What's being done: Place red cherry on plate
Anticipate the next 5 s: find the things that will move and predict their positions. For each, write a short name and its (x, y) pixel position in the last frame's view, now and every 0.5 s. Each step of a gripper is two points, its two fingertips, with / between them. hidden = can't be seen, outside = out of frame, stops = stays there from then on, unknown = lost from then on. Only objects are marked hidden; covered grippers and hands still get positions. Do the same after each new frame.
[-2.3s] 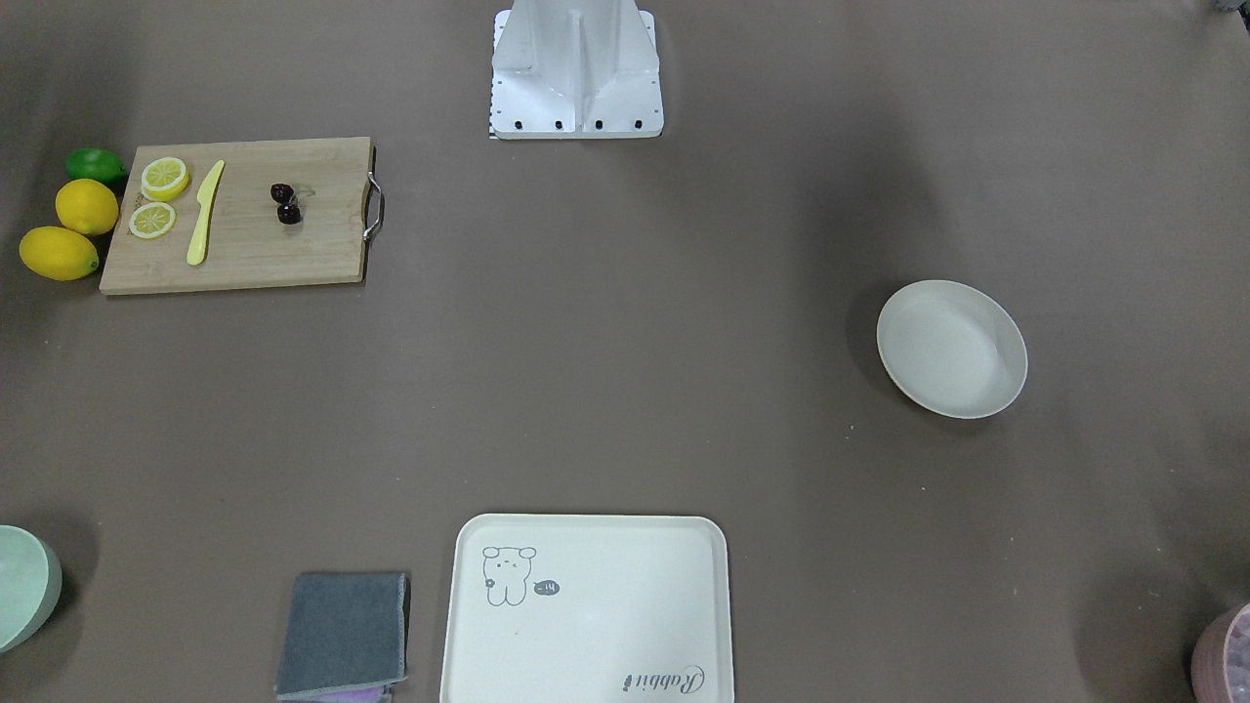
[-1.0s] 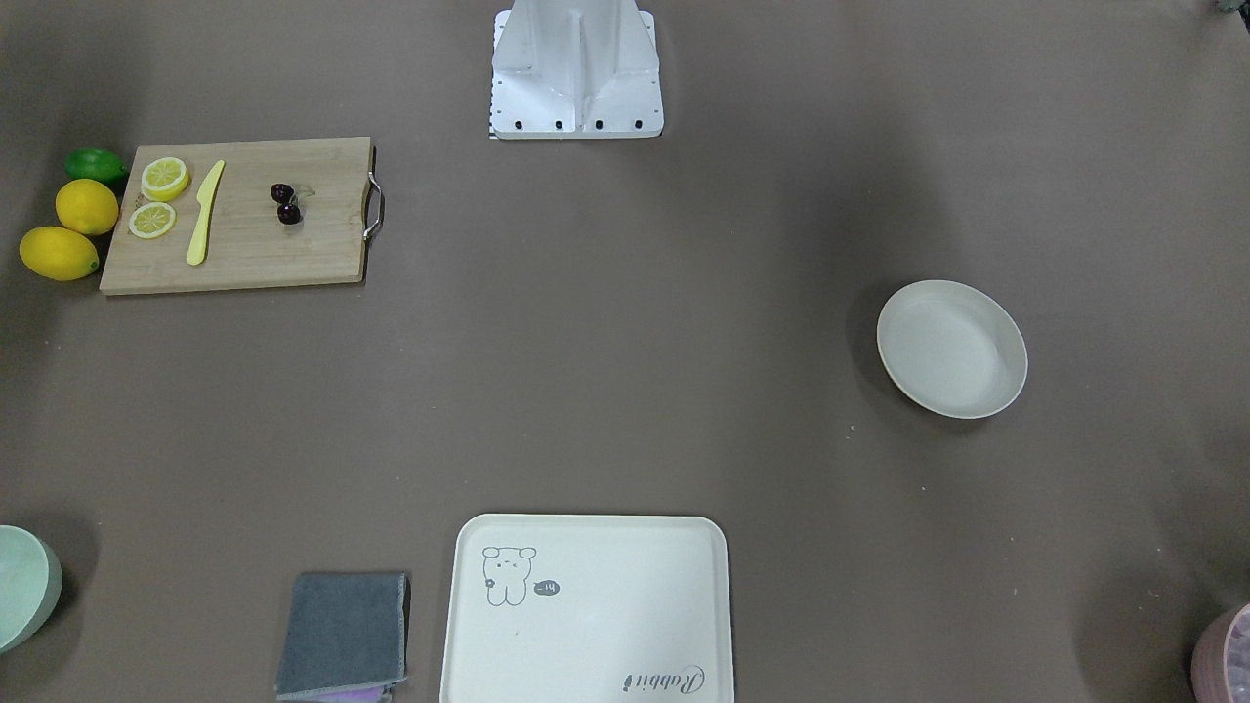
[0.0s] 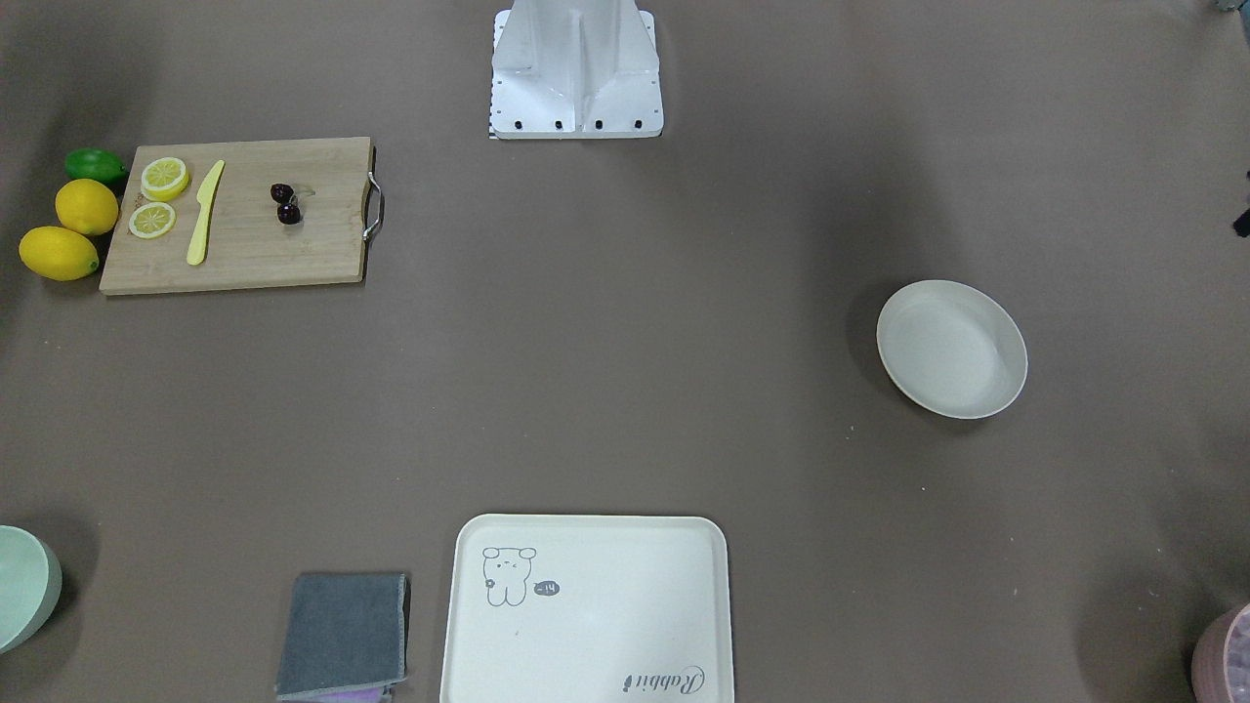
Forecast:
round cream plate: (951, 350) (951, 350) (950, 349) (948, 348) (899, 339) (841, 328) (779, 319) (703, 314) (627, 308) (578, 305) (578, 305)
robot's left gripper: outside/(1215, 238) (1121, 306)/(1058, 282) (1063, 364)/(1006, 343) (1021, 368)/(979, 352) (998, 362)/(981, 355) (956, 347)/(954, 346) (828, 334)/(825, 333) (685, 311)/(683, 311) (651, 303)/(647, 302) (701, 305)/(648, 297) (951, 297)/(870, 287)
robot's right gripper: outside outside outside outside outside outside outside outside outside (52, 264)/outside (150, 257)/(79, 260)

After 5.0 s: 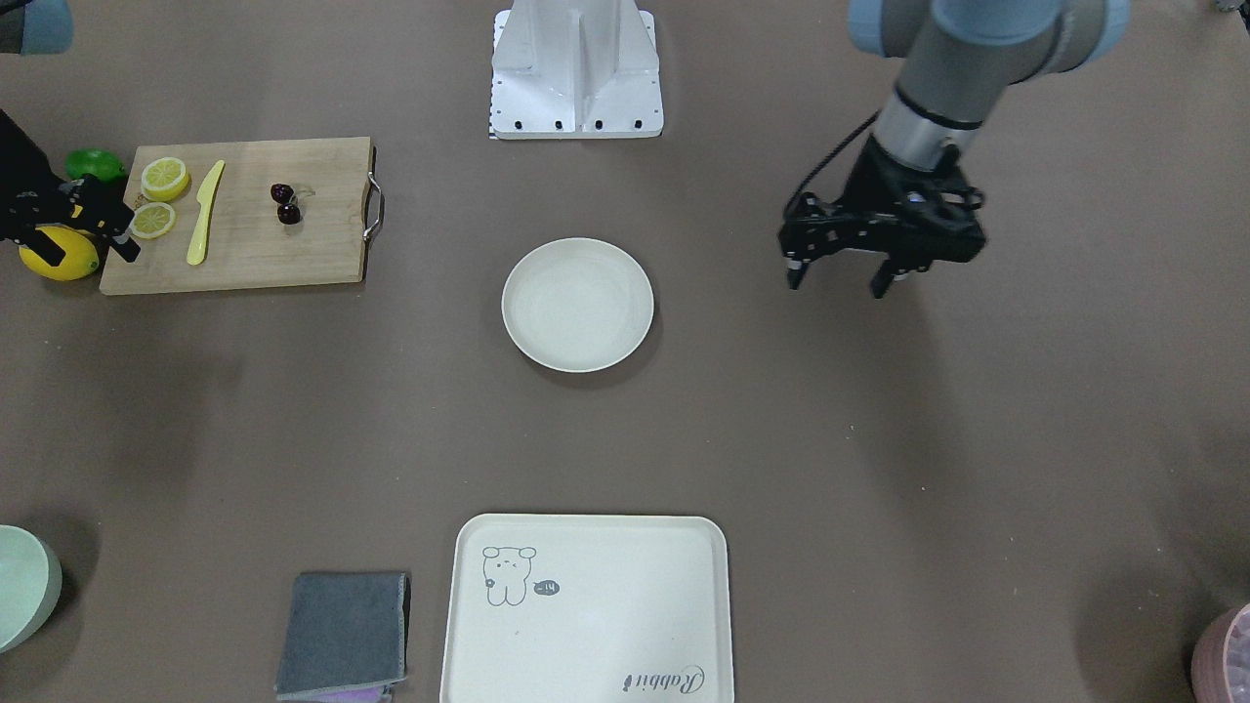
pair of dark red cherries: (285, 203) (285, 203) (285, 203) (285, 203) (284, 204) (304, 208) (356, 217) (428, 232) (533, 258) (574, 275) (580, 285)
robot's left gripper: (985, 298)/(903, 288) outside outside outside outside outside outside outside outside outside outside
robot's right gripper: (157, 256)/(87, 259) (236, 238)/(167, 237) (288, 217)/(223, 217) (311, 212)/(255, 215) (297, 217)/(267, 218) (285, 223)/(267, 224) (334, 234)/(314, 235) (451, 240)/(432, 239) (558, 271)/(540, 268) (591, 288)/(549, 280) (560, 327)/(489, 310)

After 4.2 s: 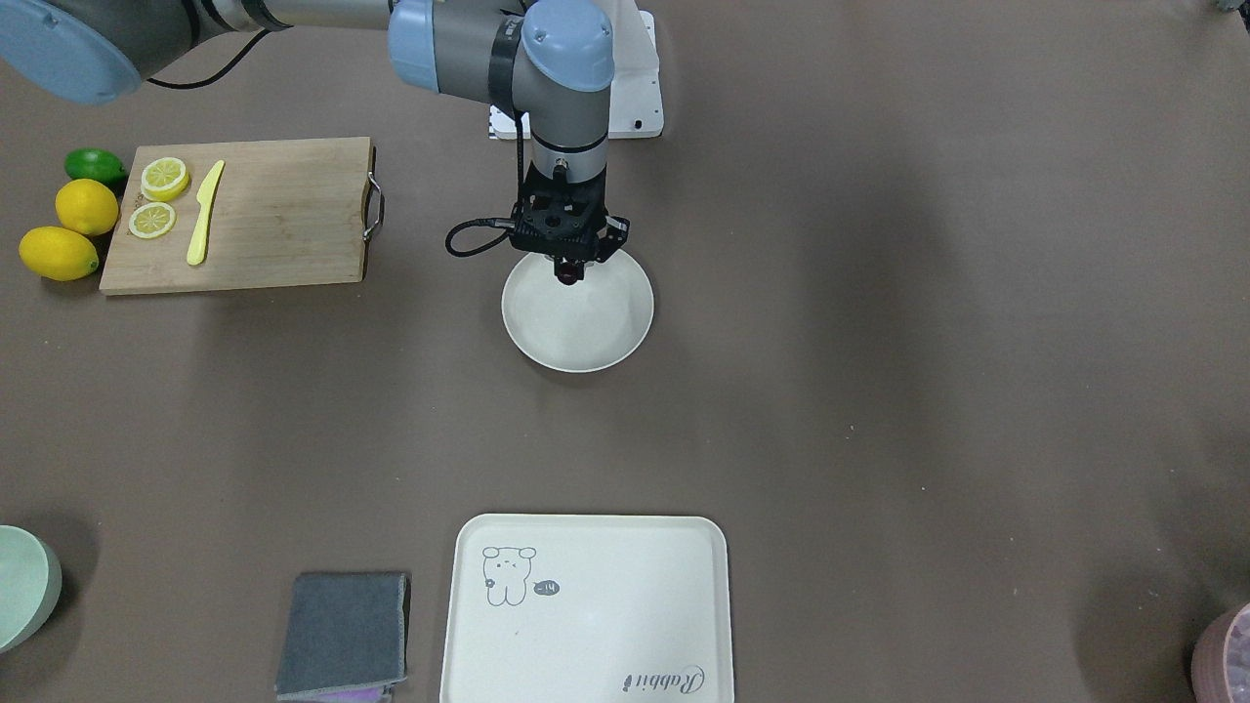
pair of dark red cherries: (570, 268) (576, 278) (582, 289) (588, 299) stops
robot's right gripper: (574, 277)/(555, 275) (593, 295)/(534, 283) (507, 346)/(434, 330) (253, 345)/(161, 346) outside outside outside outside outside stops

